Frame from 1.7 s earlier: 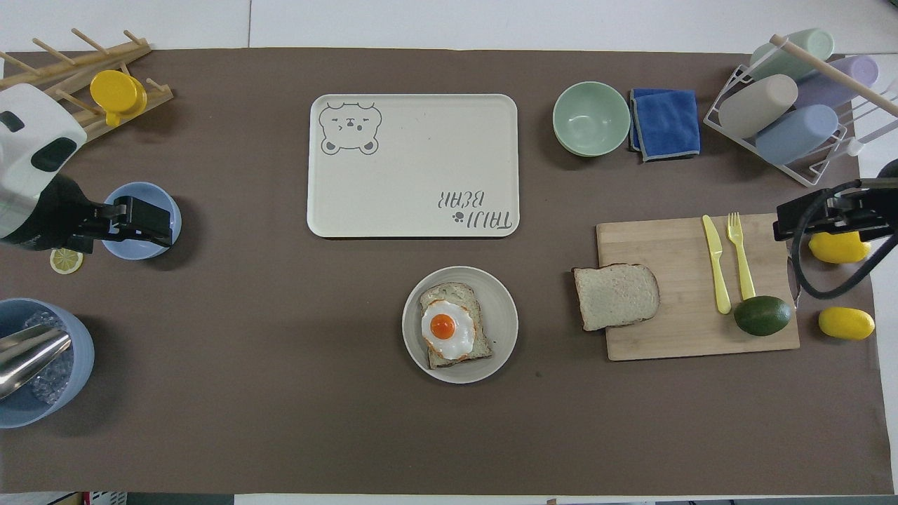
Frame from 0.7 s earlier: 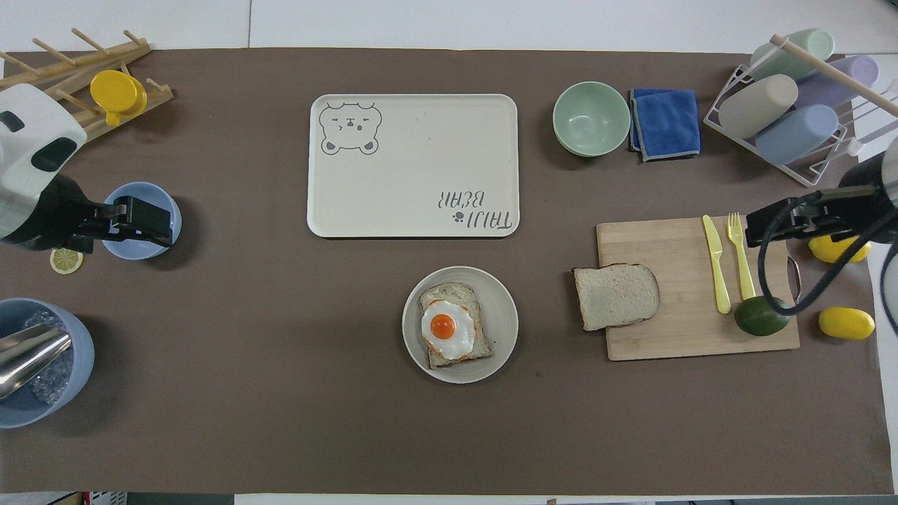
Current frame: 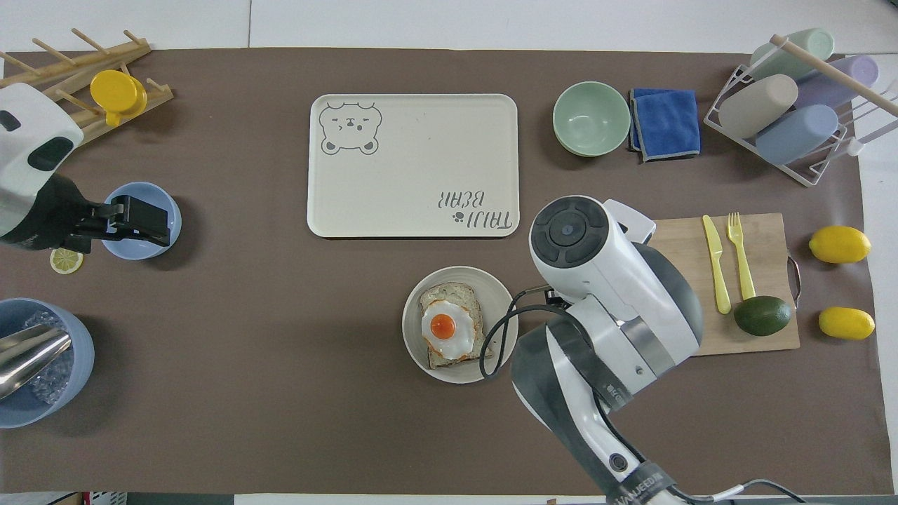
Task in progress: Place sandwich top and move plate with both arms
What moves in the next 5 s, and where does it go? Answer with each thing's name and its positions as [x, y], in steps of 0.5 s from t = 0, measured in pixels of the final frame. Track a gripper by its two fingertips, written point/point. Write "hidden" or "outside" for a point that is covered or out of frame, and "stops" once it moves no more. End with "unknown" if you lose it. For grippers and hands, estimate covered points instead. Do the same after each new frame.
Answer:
plain bread slice: hidden hidden [616, 296] [616, 296] [614, 296] [597, 295] [473, 306] [457, 313] stops
robot's left gripper: [161, 235]/[86, 243] [163, 235]/[88, 243] [164, 236]/[89, 243] [165, 235]/[89, 243] [165, 228]/[90, 236] [170, 221]/[95, 227] [180, 220]/[105, 225] [180, 220]/[106, 226] [182, 223]/[108, 228] [182, 224]/[108, 230] [206, 231]/[137, 238]
robot's right gripper: [632, 291]/[574, 300] [619, 303]/[569, 315] [614, 305]/[564, 317] [621, 300]/[575, 312] [618, 300]/[580, 311] [597, 300]/[589, 302] [487, 313]/[481, 315] [466, 319]/[461, 321] [453, 324]/[442, 329] [454, 305]/[404, 319] [652, 235]/[582, 233]

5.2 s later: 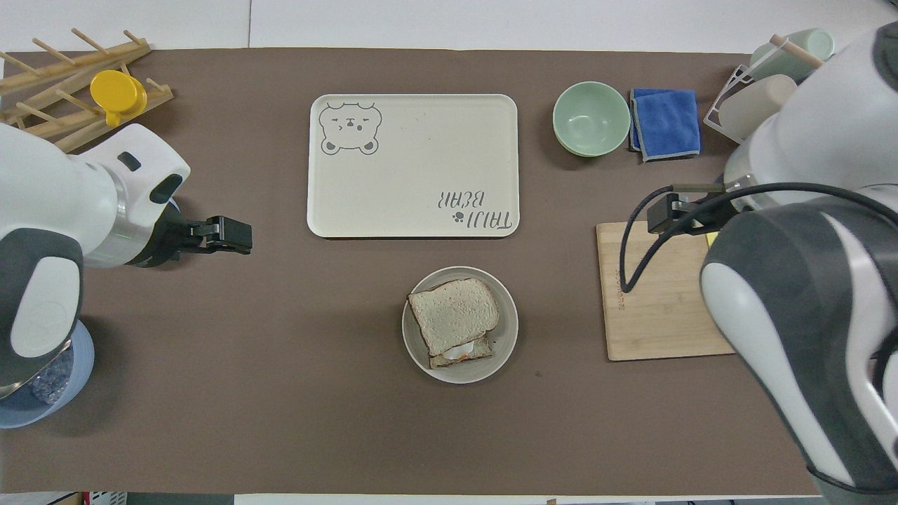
plain bread slice: [453, 314] [453, 314] [453, 314] [453, 314] [453, 314] [456, 312] [456, 309] [455, 305] [410, 237] [383, 160] [387, 134]
round off-white plate: [460, 324] [460, 324] [460, 324] [460, 324] [460, 324] [460, 324] [460, 322] [458, 319] [416, 256] [389, 178] [391, 151]
bread slice with fried egg: [455, 325] [455, 325] [455, 325] [455, 325] [455, 325] [455, 325] [456, 323] [455, 320] [413, 259] [386, 182] [388, 154]
robot's left gripper: [245, 243]/[179, 251] [333, 293]/[276, 296] [388, 311]/[343, 316] [410, 322]/[373, 330] [413, 325]/[383, 333] [421, 327]/[397, 334] [413, 329]/[406, 331] [409, 328]/[408, 328] [360, 267]/[358, 267] [325, 186]/[323, 187] [339, 158]/[337, 159]
robot's right gripper: [746, 237]/[670, 234] [829, 250]/[750, 243] [832, 234]/[755, 233] [858, 231]/[782, 233] [870, 232]/[793, 233] [874, 232]/[795, 230] stops

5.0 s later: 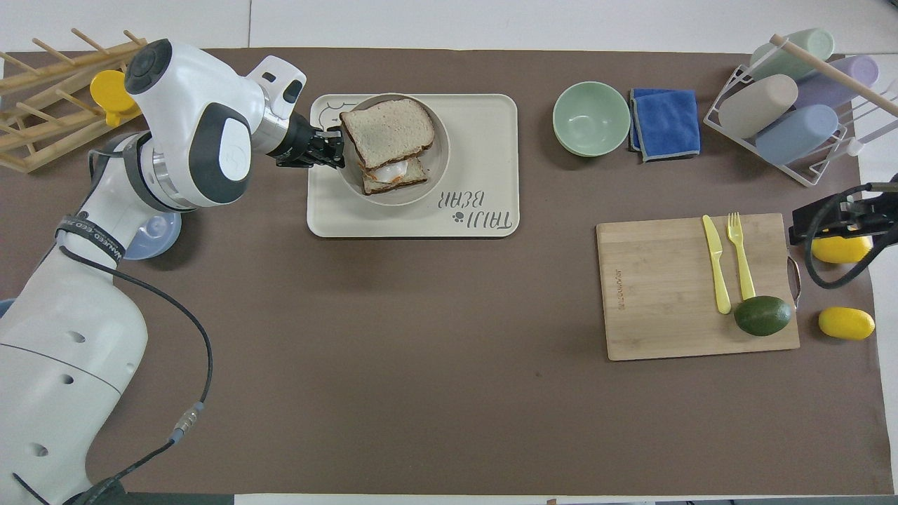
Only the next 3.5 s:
robot's left gripper: [339, 159]/[338, 159] [341, 167]/[340, 167] [344, 165]/[312, 173] [236, 129]/[181, 145] [155, 176]/[82, 192] [151, 222]/[76, 228] [154, 237]/[80, 241] [143, 239]/[67, 243]

